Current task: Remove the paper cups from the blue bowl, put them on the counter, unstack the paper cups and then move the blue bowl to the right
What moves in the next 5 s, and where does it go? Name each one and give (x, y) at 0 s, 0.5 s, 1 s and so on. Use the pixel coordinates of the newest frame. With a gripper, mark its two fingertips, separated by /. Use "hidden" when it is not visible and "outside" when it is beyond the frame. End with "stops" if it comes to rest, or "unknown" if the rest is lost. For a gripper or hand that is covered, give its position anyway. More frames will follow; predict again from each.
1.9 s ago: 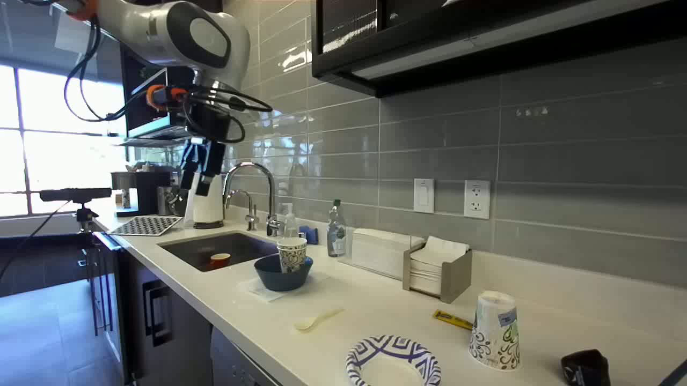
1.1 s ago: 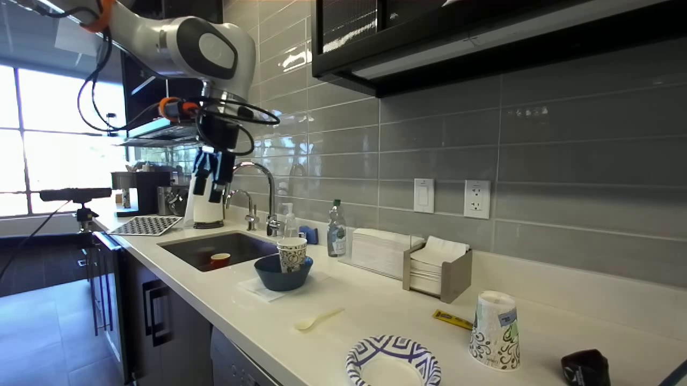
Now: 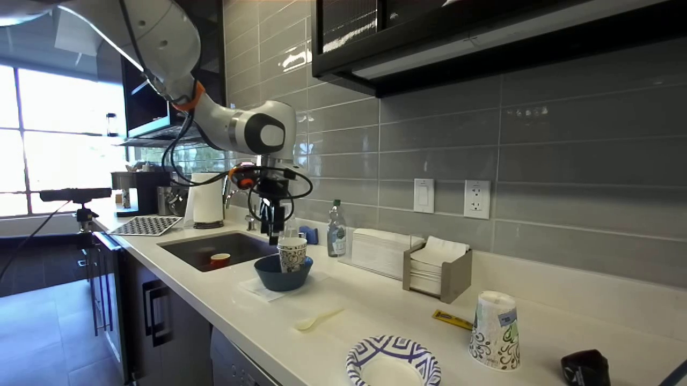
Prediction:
patterned paper cup (outer): (292, 263) (292, 263) (292, 263) (292, 263) (292, 263) (290, 262) (287, 257) (288, 233) (304, 227) (324, 225) (340, 226)
patterned paper cup (inner): (292, 258) (292, 258) (292, 258) (292, 258) (292, 258) (290, 258) (286, 254) (287, 230) (303, 224) (323, 222) (339, 222)
gripper: (273, 244)/(265, 233) (290, 244)/(283, 235) (293, 249)/(286, 239) (292, 252)/(286, 244) (291, 253)/(287, 247) (290, 256)/(288, 254) (289, 253)/(289, 252) (289, 225)/(289, 224) (311, 207)/(311, 206) (336, 211)/(336, 211) (338, 214)/(338, 214)

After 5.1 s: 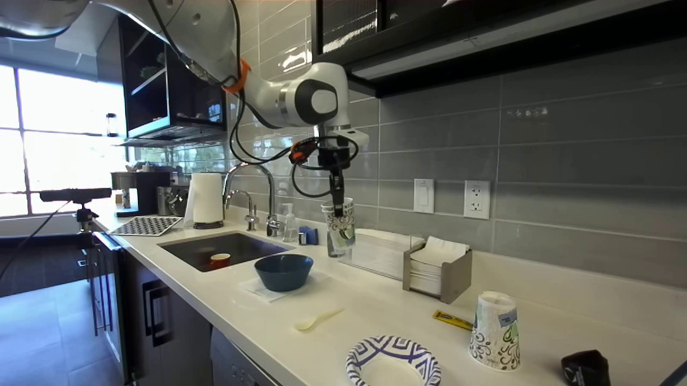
patterned paper cup (outer): (340, 226) (353, 254) (361, 274) stops
patterned paper cup (inner): (339, 223) (353, 250) (361, 270) stops
gripper: (339, 216)/(339, 215) (358, 243)/(358, 243) (359, 267)/(359, 266) (359, 266)/(361, 261) (360, 258)/(360, 257) (363, 253)/(363, 252) (364, 251)/(366, 248) (360, 257)/(365, 246) (357, 263)/(362, 251) (357, 264)/(359, 260) (358, 261)/(359, 260)

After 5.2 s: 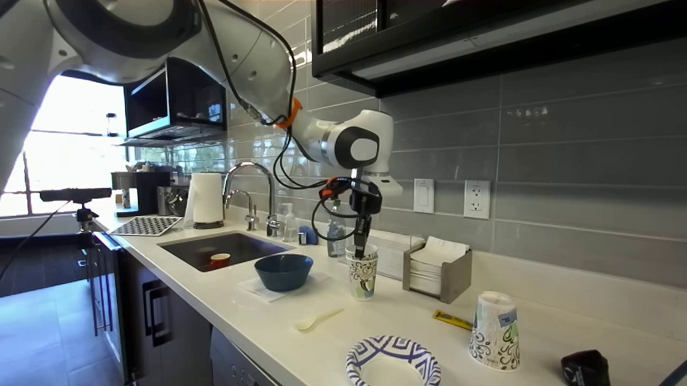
patterned paper cup (inner): (362, 269) (366, 251) (372, 231) (378, 211) (387, 221) (382, 251) (375, 277) (376, 292) stops
gripper: (359, 257)/(360, 257) (363, 240)/(363, 240) (361, 213)/(361, 212) (370, 193)/(370, 193) (381, 206)/(381, 206) (377, 241)/(378, 241) (368, 263)/(368, 262) (370, 278)/(371, 278) (369, 284)/(374, 278) (368, 259)/(379, 244) (335, 241)/(342, 228)

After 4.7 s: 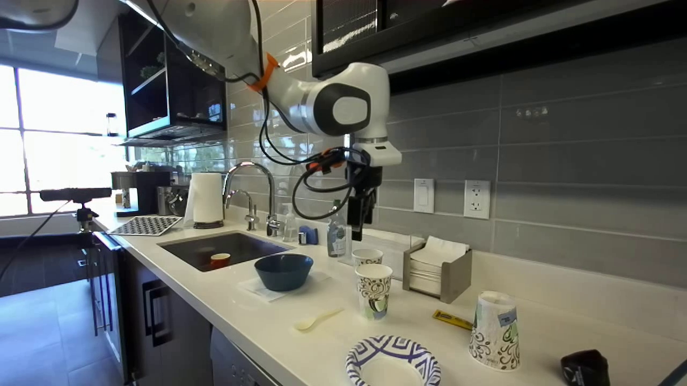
blue bowl: (283, 272) (283, 272) (283, 272) (283, 272) (283, 272) (283, 272) (285, 270) (288, 268) (293, 260) (299, 256) (302, 261)
gripper: (359, 241)/(368, 225) (319, 250)/(323, 237) (305, 276)/(302, 262) (307, 278)/(296, 264) (304, 280)/(291, 265) (302, 286)/(293, 273) (299, 281)/(296, 277) (299, 275)/(298, 274) (303, 268)/(303, 266) (311, 261)/(311, 260) (312, 268)/(311, 266)

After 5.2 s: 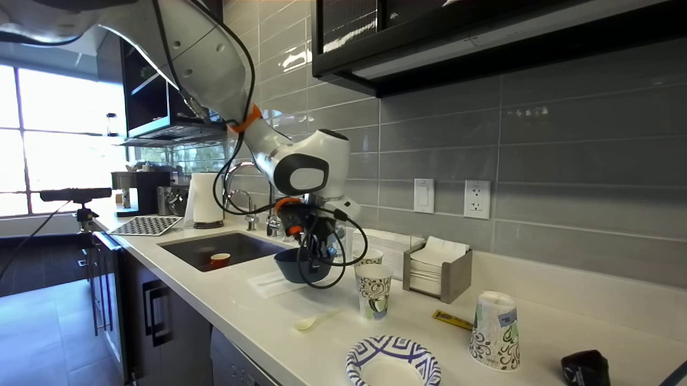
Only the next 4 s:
blue bowl: (303, 265) (304, 279) (304, 284) stops
gripper: (313, 272)/(312, 271) (310, 287)/(310, 286) (309, 292)/(308, 290) (306, 297)/(305, 293) (308, 299)/(305, 282) (314, 274)/(304, 256) (309, 226)/(295, 218) (297, 201)/(283, 196) unknown

